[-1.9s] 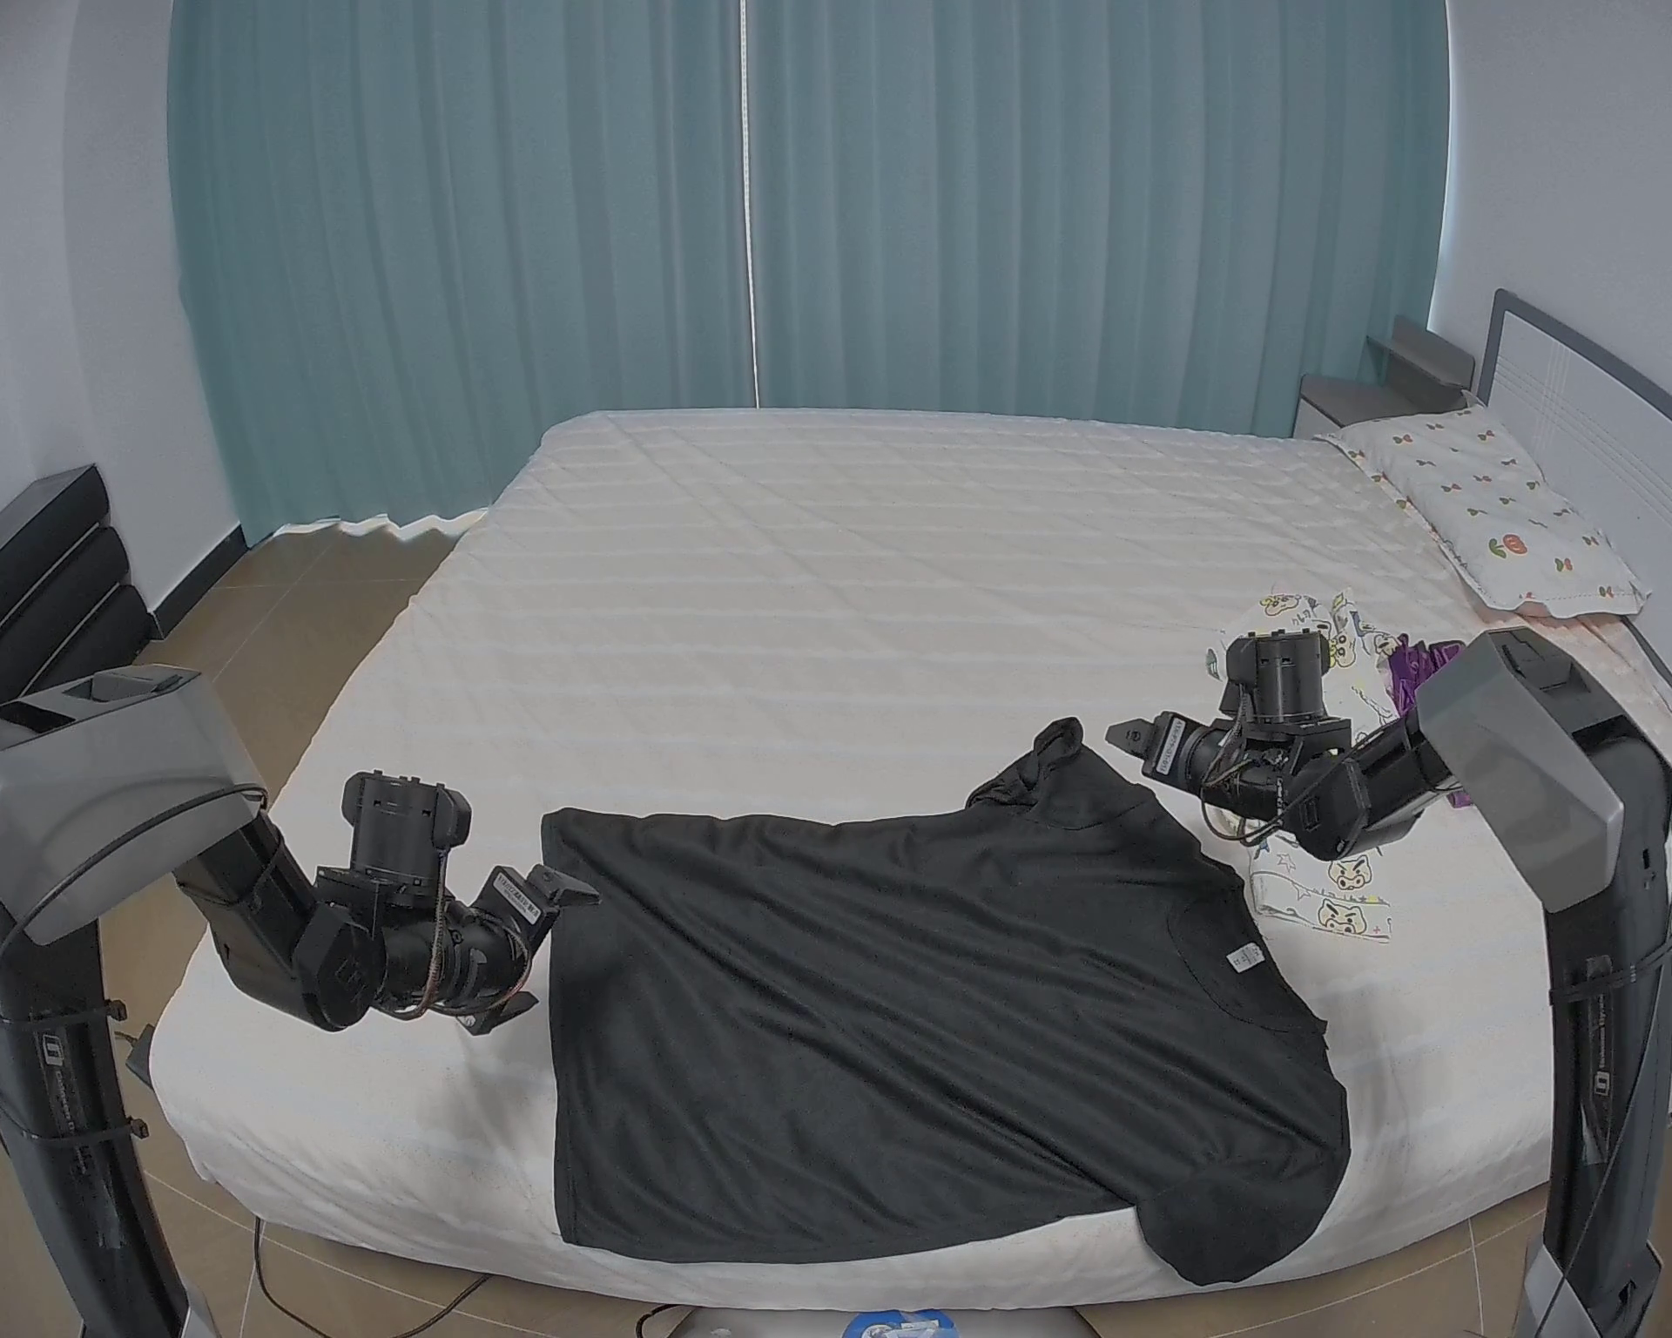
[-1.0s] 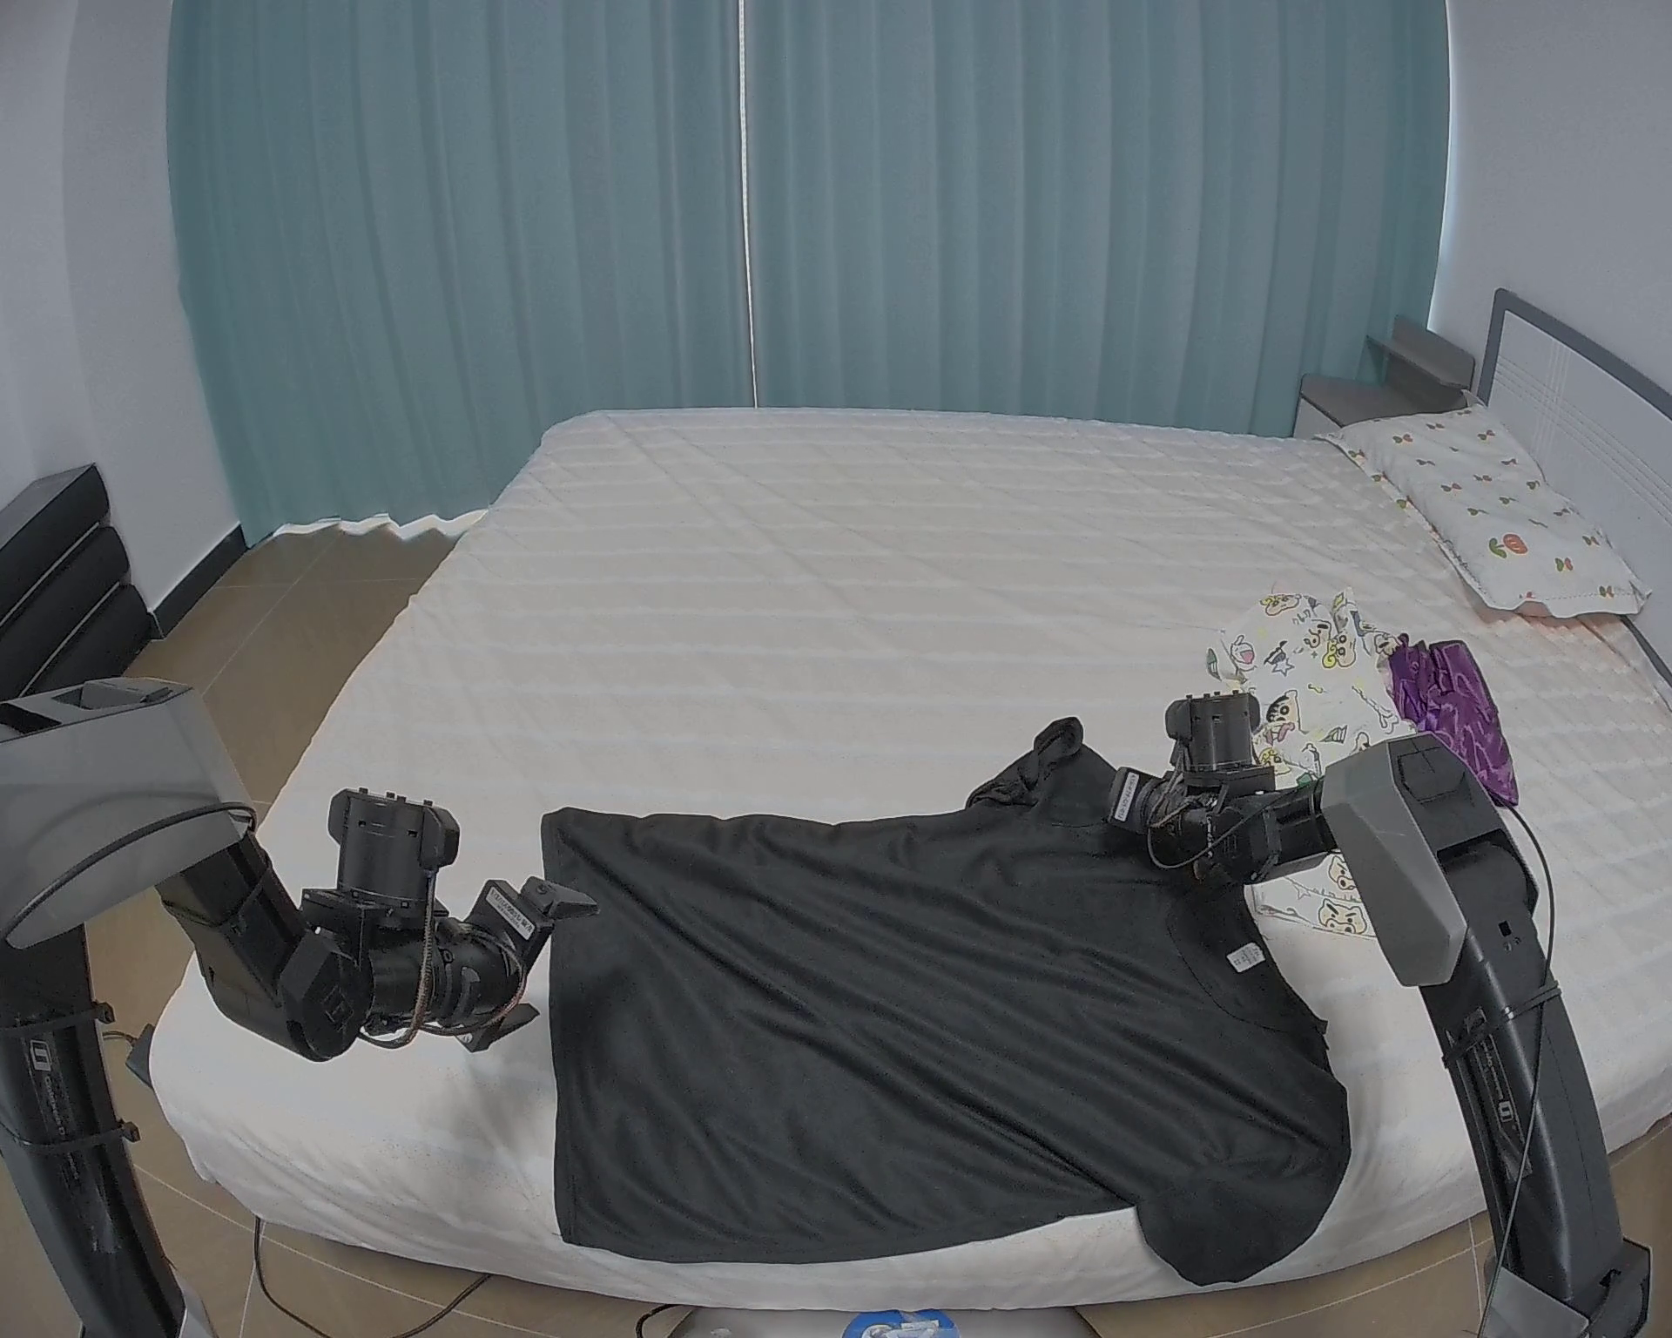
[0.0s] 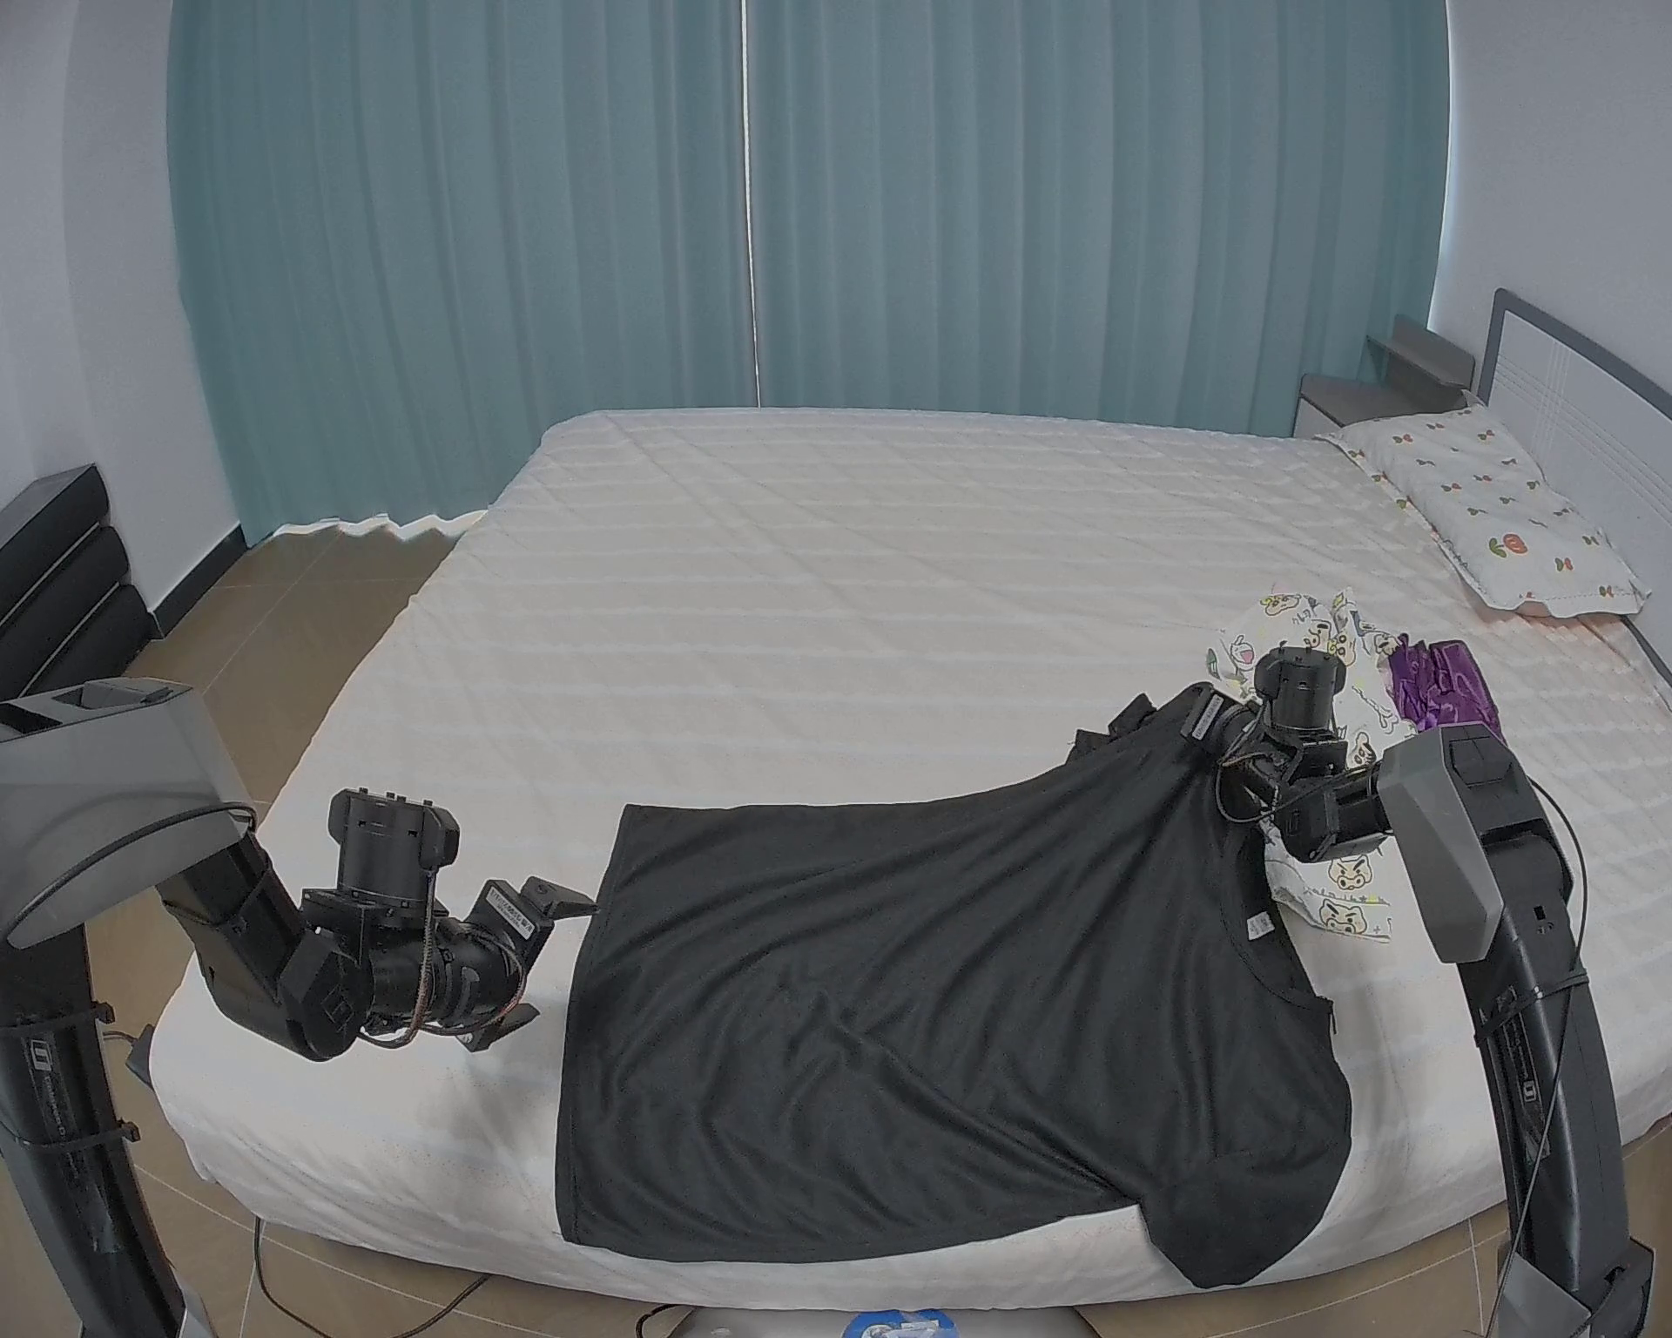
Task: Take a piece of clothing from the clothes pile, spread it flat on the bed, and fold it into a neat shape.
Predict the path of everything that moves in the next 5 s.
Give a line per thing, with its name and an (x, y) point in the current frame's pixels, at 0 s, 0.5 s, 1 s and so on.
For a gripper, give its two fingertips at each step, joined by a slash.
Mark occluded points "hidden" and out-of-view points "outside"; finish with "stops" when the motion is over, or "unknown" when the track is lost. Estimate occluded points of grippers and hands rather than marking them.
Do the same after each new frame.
black T-shirt: (974, 1003) (979, 998) (977, 1005) (977, 1004) (973, 949) (971, 929) (970, 920) (969, 915) stops
robot's left gripper: (536, 1006)/(593, 907) (537, 1007)/(593, 907) (536, 1009)/(593, 910) (538, 1011)/(595, 912) (550, 1064)/(623, 981) (547, 1096)/(645, 1042) (568, 1124)/(680, 1097) (584, 1109)/(695, 1083) (623, 1102)/(647, 1097) (605, 1097)/(611, 1095) (561, 1072)/(567, 1069)
robot's right gripper: (1213, 695)/(1217, 697) (1213, 681)/(1233, 694) (1185, 699)/(1259, 740) (1200, 749)/(1276, 788) (1252, 818)/(1328, 865) (1258, 862)/(1326, 922) (1254, 898)/(1318, 959) (1254, 902)/(1317, 964) (1254, 904)/(1316, 966) (1260, 926)/(1323, 987) (1266, 953)/(1331, 1006)

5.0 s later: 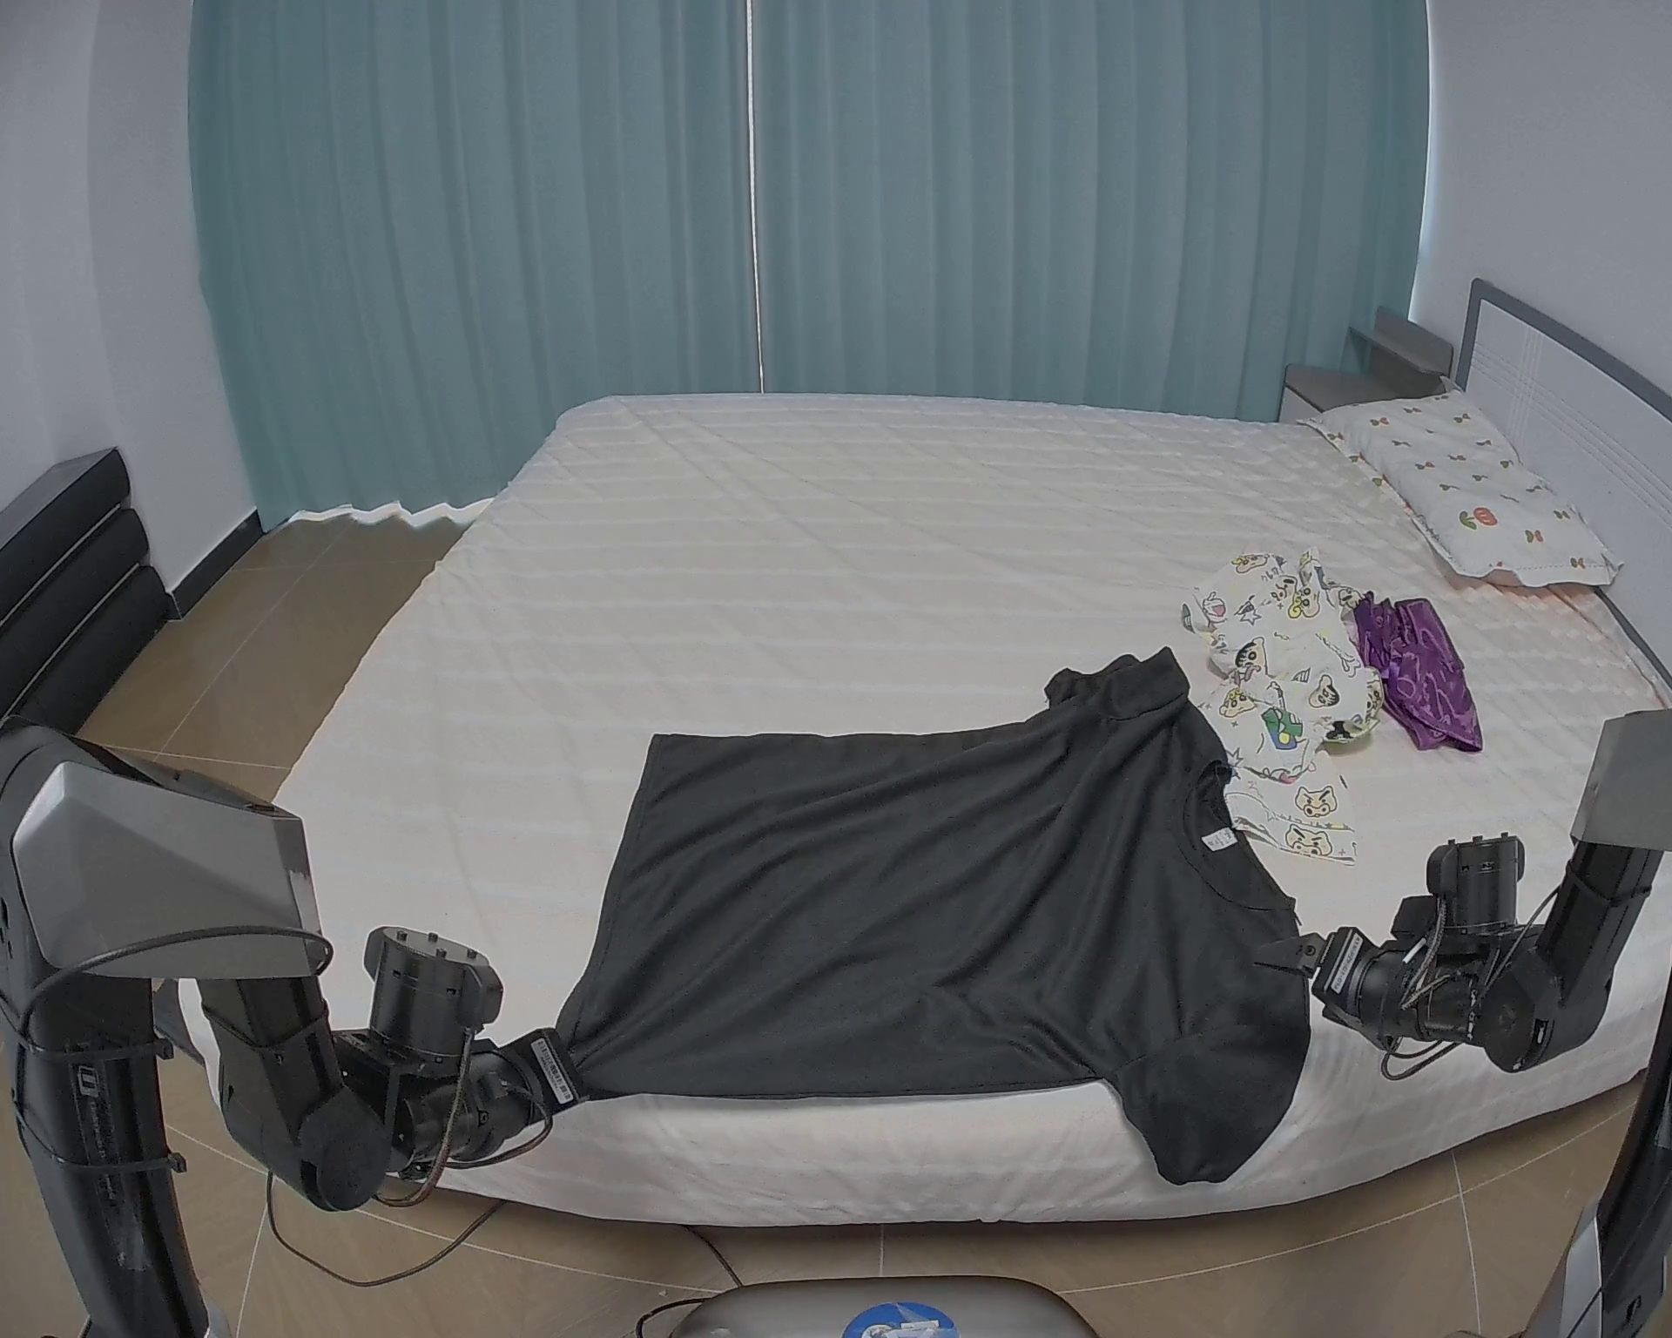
robot's right gripper: (1266, 953)/(1331, 1006) (1261, 984)/(1332, 1023) (1243, 994)/(1304, 1016) (1297, 988)/(1302, 989) (1340, 916)/(1344, 918) (1276, 895)/(1322, 919) (1264, 990)/(1333, 1027) (1226, 1040)/(1308, 1063) (1199, 1074)/(1278, 1095) (1246, 1095)/(1251, 1096) (1326, 1102)/(1330, 1104)

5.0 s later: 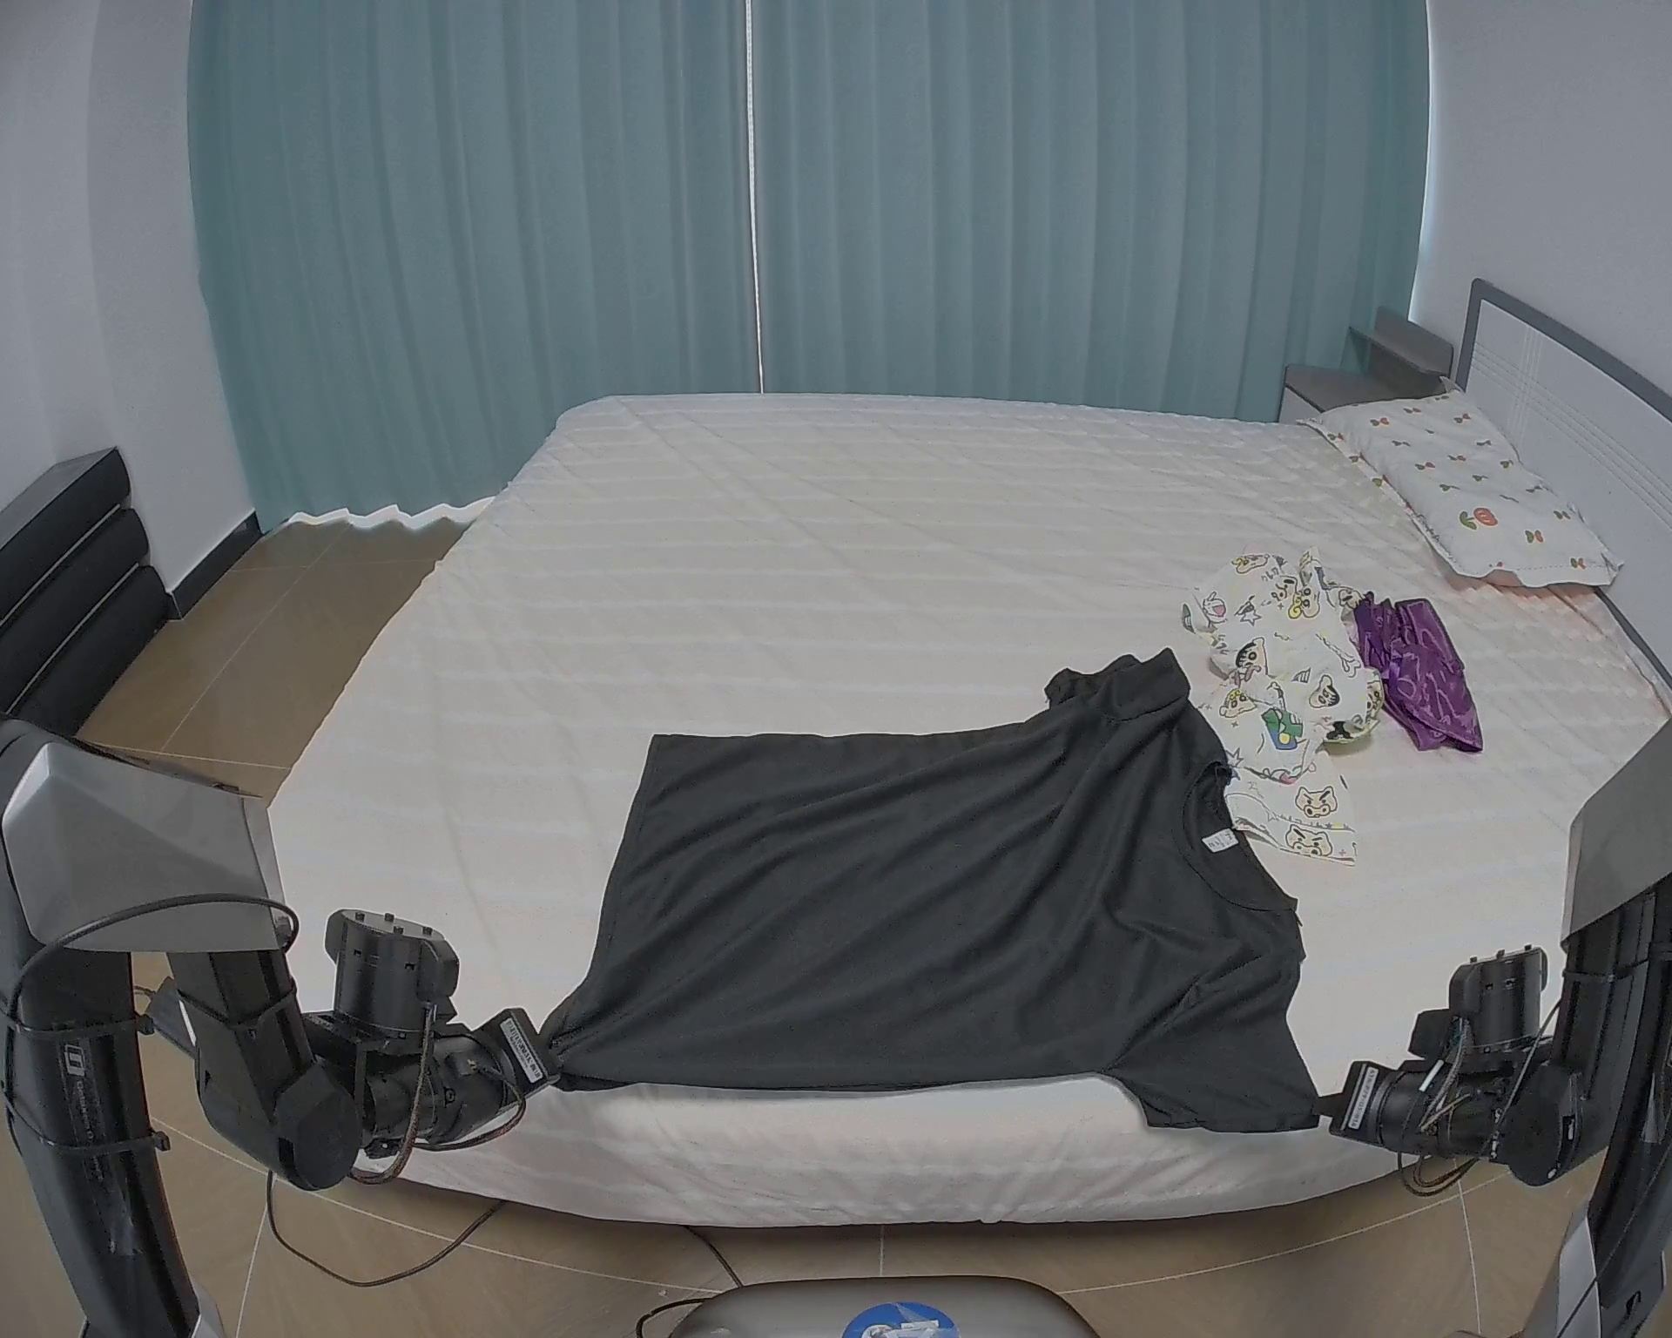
robot's left gripper: (548, 1061)/(553, 1058) (534, 1079)/(540, 1077) (545, 1139)/(551, 1138) (549, 1180)/(556, 1179) (546, 1048)/(552, 1046) (536, 1010)/(542, 1007) (540, 1009)/(545, 1005) (541, 993)/(546, 989) (554, 966)/(560, 961) (572, 970)/(577, 966) (582, 978)/(588, 974)
robot's right gripper: (1326, 1102)/(1330, 1104) (1353, 1166)/(1358, 1167) (1365, 1172)/(1369, 1173) (1374, 1163)/(1379, 1164) (1384, 1007)/(1388, 1008) (1398, 901)/(1402, 902) (1397, 900)/(1401, 901) (1394, 883)/(1398, 884) (1357, 851)/(1361, 853) (1301, 831)/(1305, 832) (1249, 832)/(1264, 838)

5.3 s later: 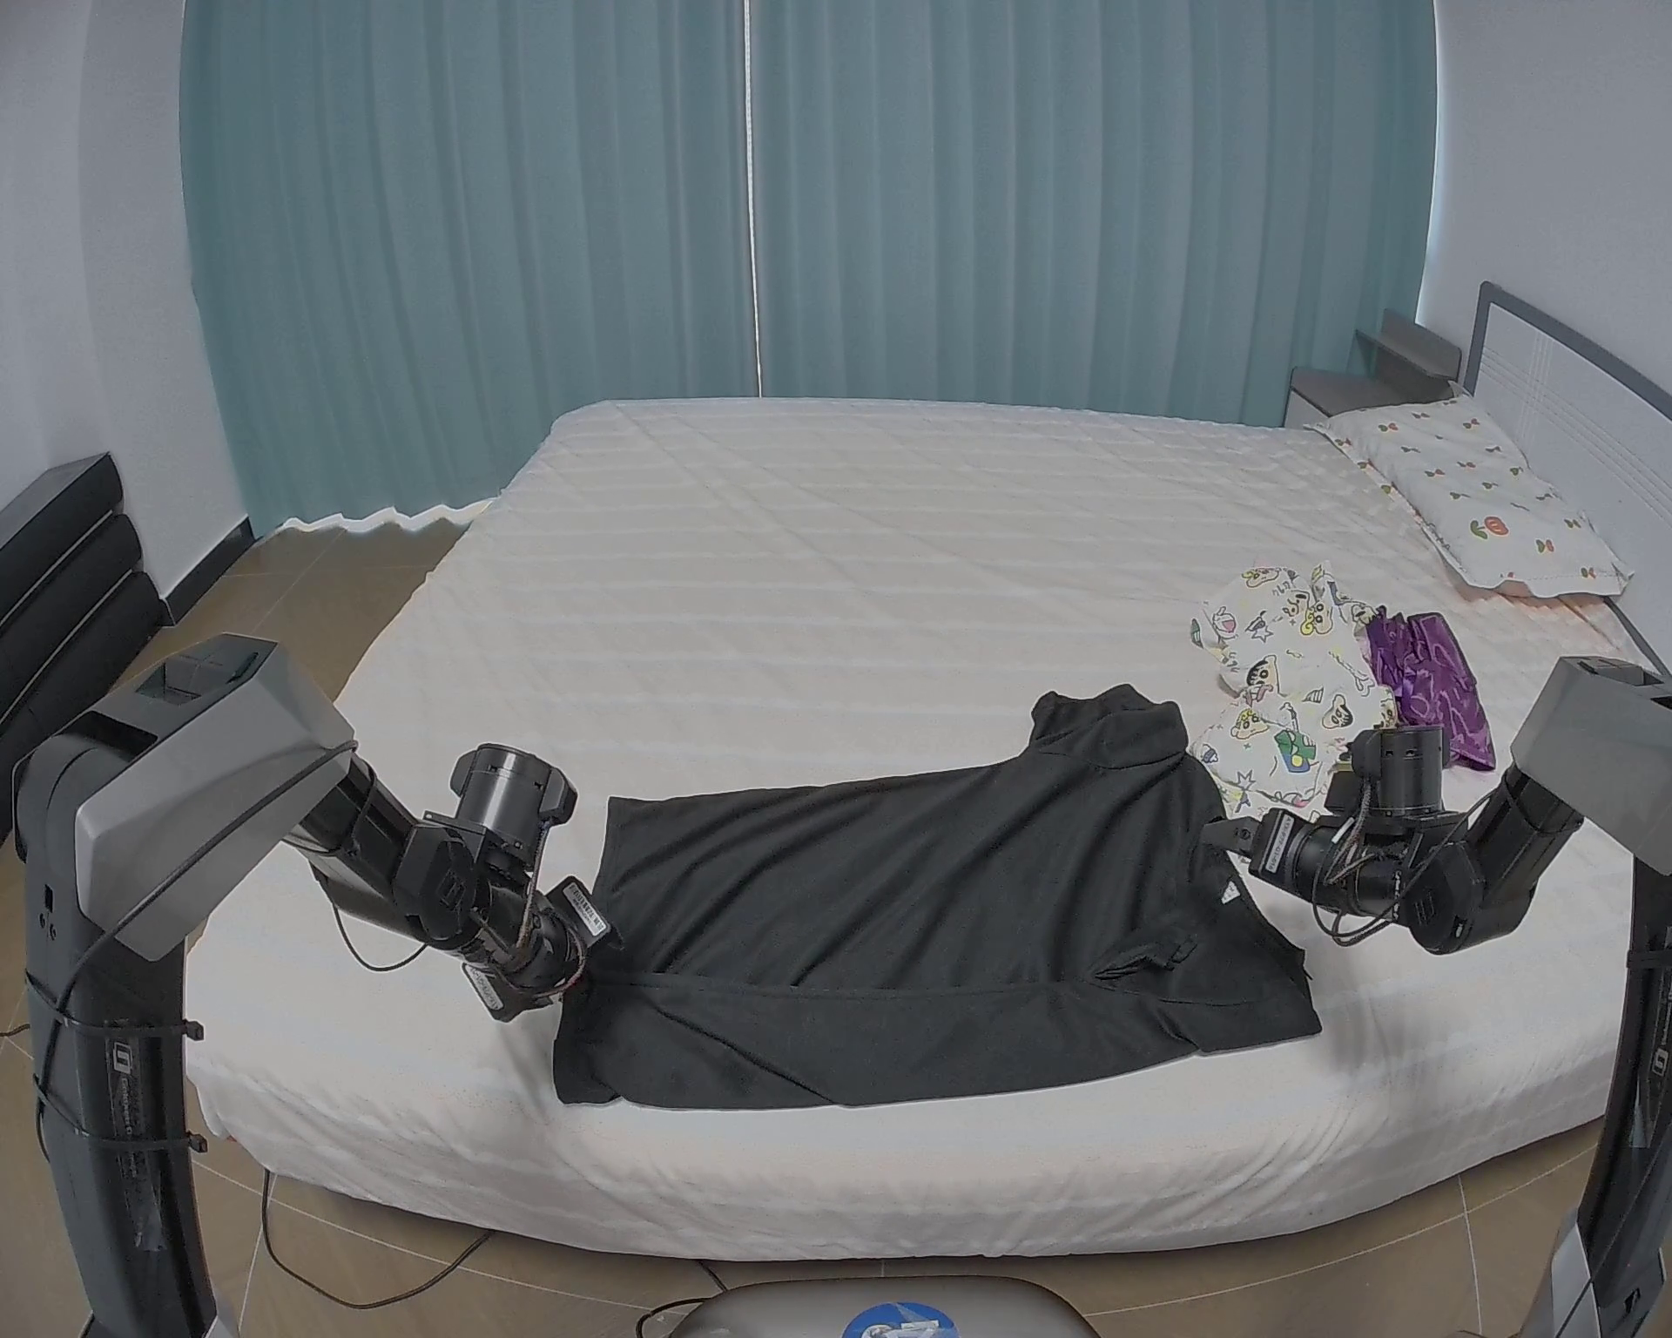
robot's right gripper: (1210, 825)/(1284, 867) (1218, 810)/(1276, 889) (1169, 828)/(1233, 901) (1162, 819)/(1225, 888) (1200, 861)/(1204, 865) (1192, 843)/(1237, 892) (1192, 802)/(1254, 871) (1226, 850)/(1230, 854) (1262, 857)/(1265, 861) (1309, 896)/(1314, 899) (1297, 973)/(1354, 996)

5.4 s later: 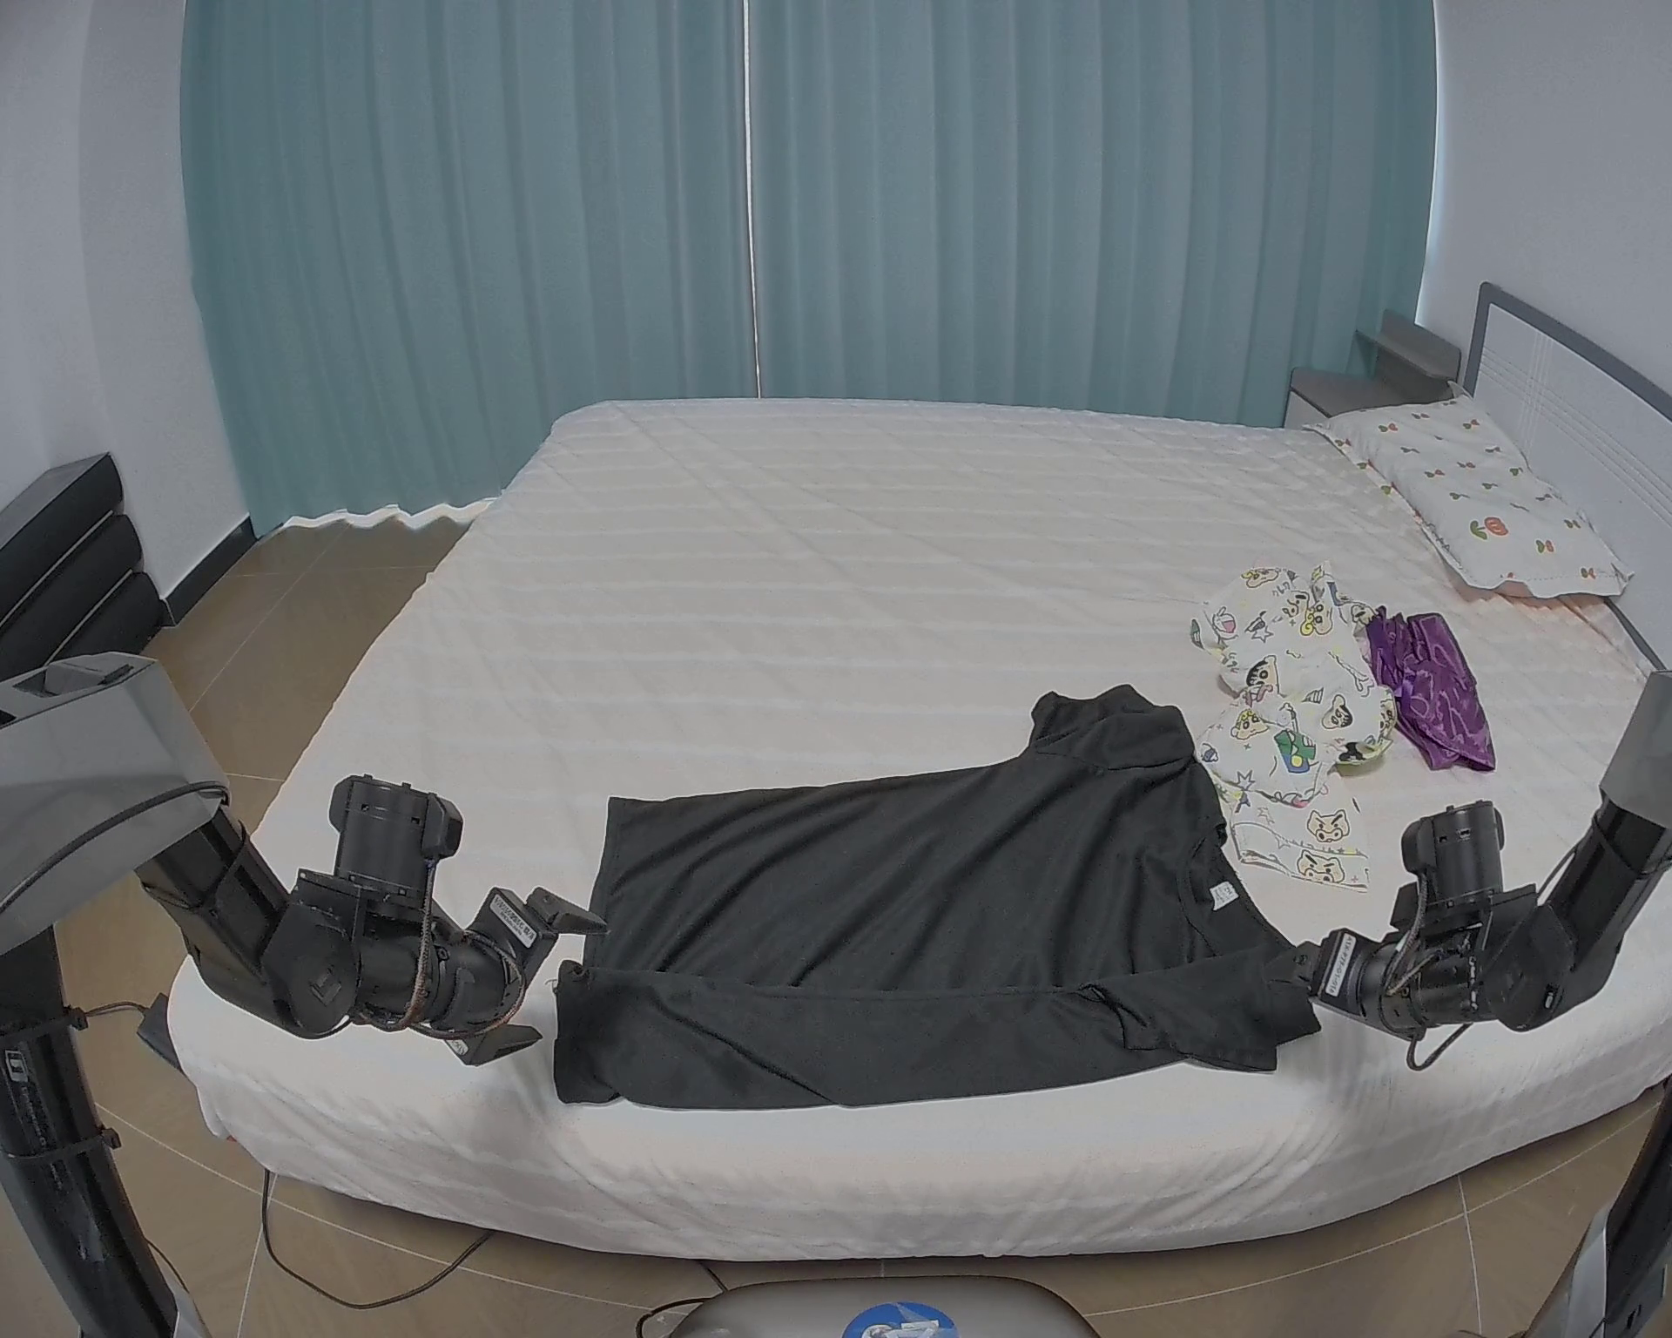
black T-shirt: (948, 928) (948, 928) (948, 928) (948, 928) (948, 928) (948, 928) (951, 970) stops
robot's left gripper: (540, 1031)/(604, 928) (542, 1030)/(604, 928) (542, 1030)/(604, 927) (542, 1030)/(605, 927) (542, 1030)/(604, 927) (541, 1029)/(604, 927) (539, 1024)/(603, 922) (520, 993)/(615, 941) (537, 1036)/(635, 1003) (587, 1039)/(593, 1037) (580, 1016)/(585, 1013)
robot's right gripper: (1269, 955)/(1356, 996) (1196, 917)/(1273, 951) (1216, 941)/(1243, 953) (1250, 915)/(1253, 918) (1262, 908)/(1267, 911) (1247, 852)/(1298, 922) (1249, 857)/(1298, 928) (1248, 862)/(1298, 930) (1244, 866)/(1297, 930) (1239, 878)/(1297, 934) (1220, 900)/(1287, 935)

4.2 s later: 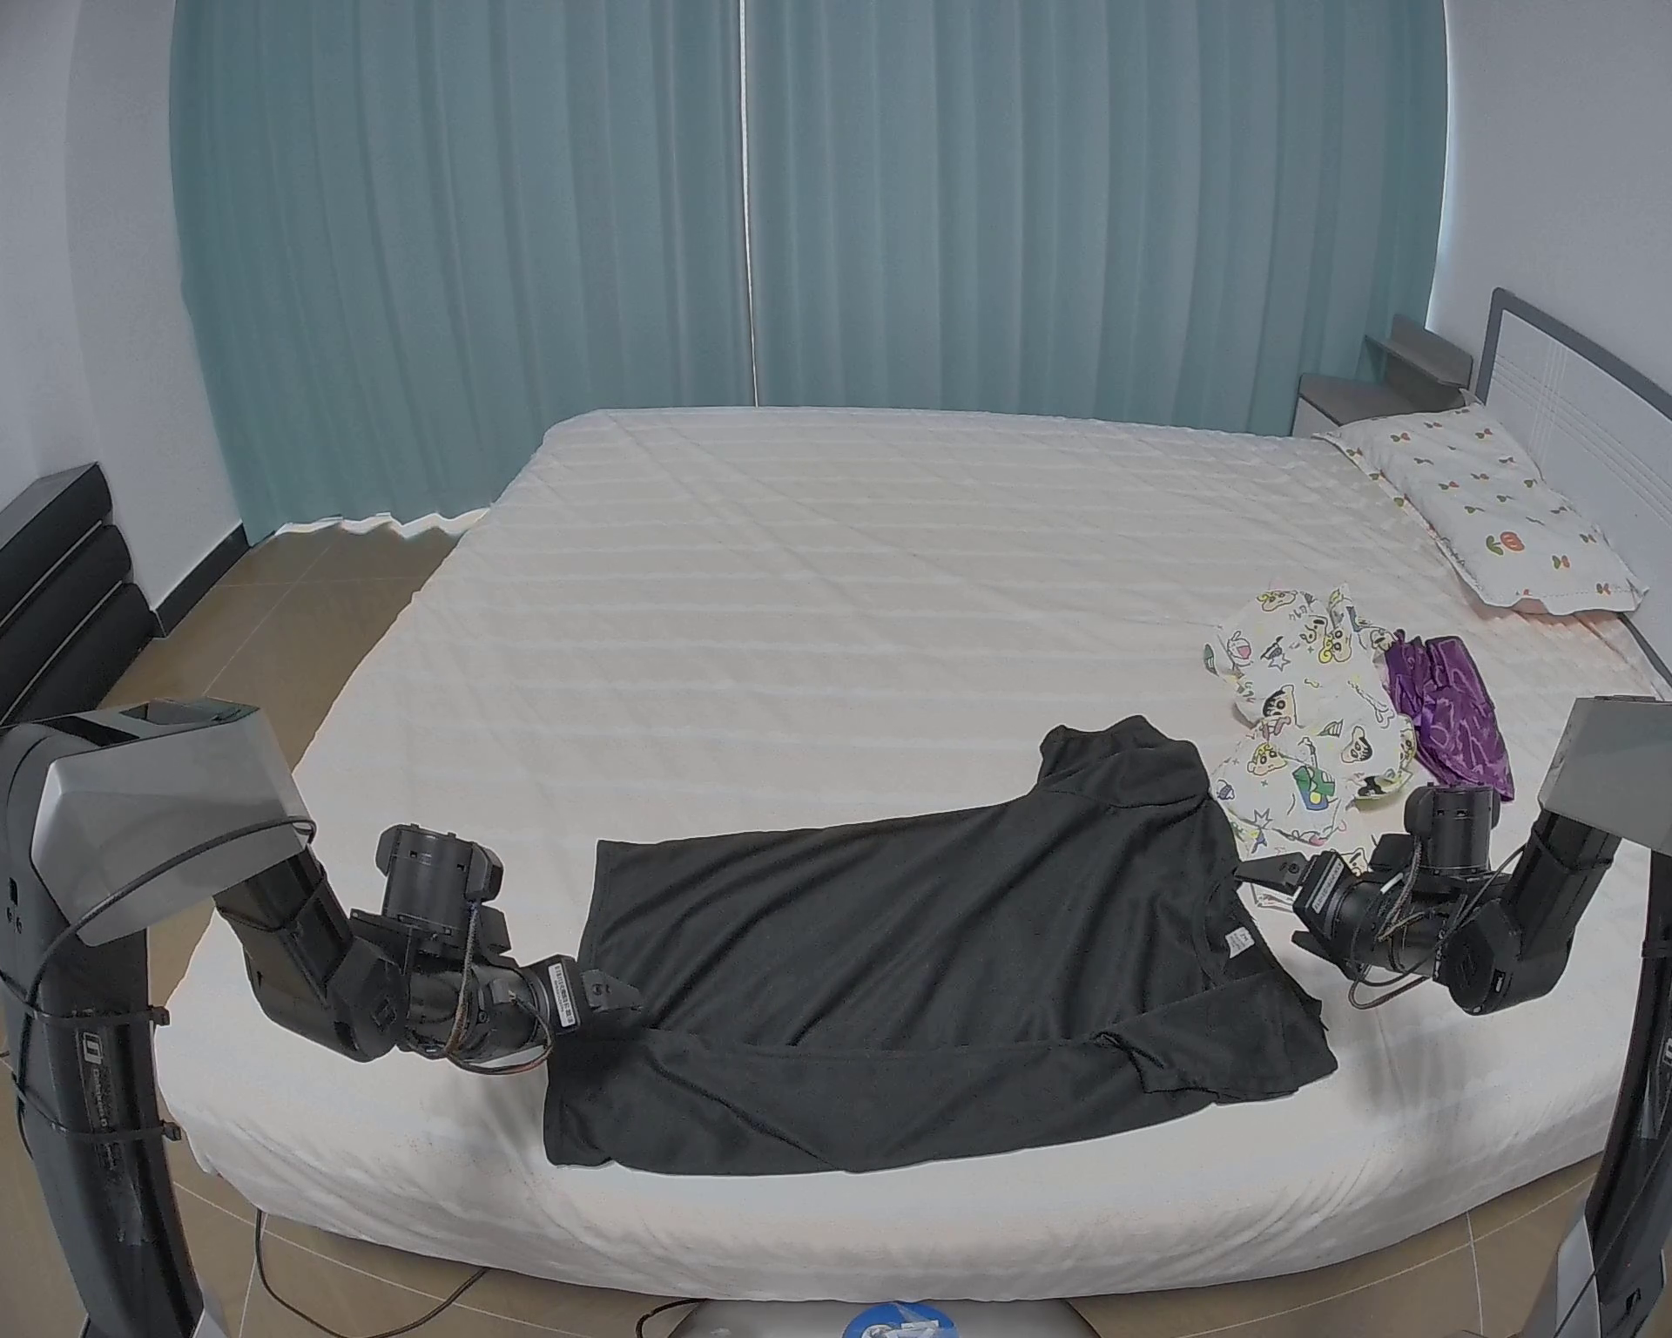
robot's left gripper: (555, 1030)/(637, 1003) (587, 1025)/(592, 1021) (574, 1016)/(579, 1012) (572, 1014)/(577, 1011) (572, 1012)/(577, 1008) (563, 1005)/(568, 1001) (553, 994)/(558, 990) (533, 977)/(538, 974) (510, 1028)/(515, 1026) (511, 1051)/(517, 1049) (517, 1017)/(523, 1015)
robot's right gripper: (1244, 865)/(1297, 929) (1230, 891)/(1291, 939) (1213, 909)/(1280, 939) (1203, 937)/(1272, 953) (1250, 962)/(1254, 962) (1276, 938)/(1279, 939) (1280, 910)/(1283, 912) (1308, 914)/(1310, 915) (1363, 937)/(1366, 938) (1387, 967)/(1389, 968) (1351, 959)/(1353, 959)

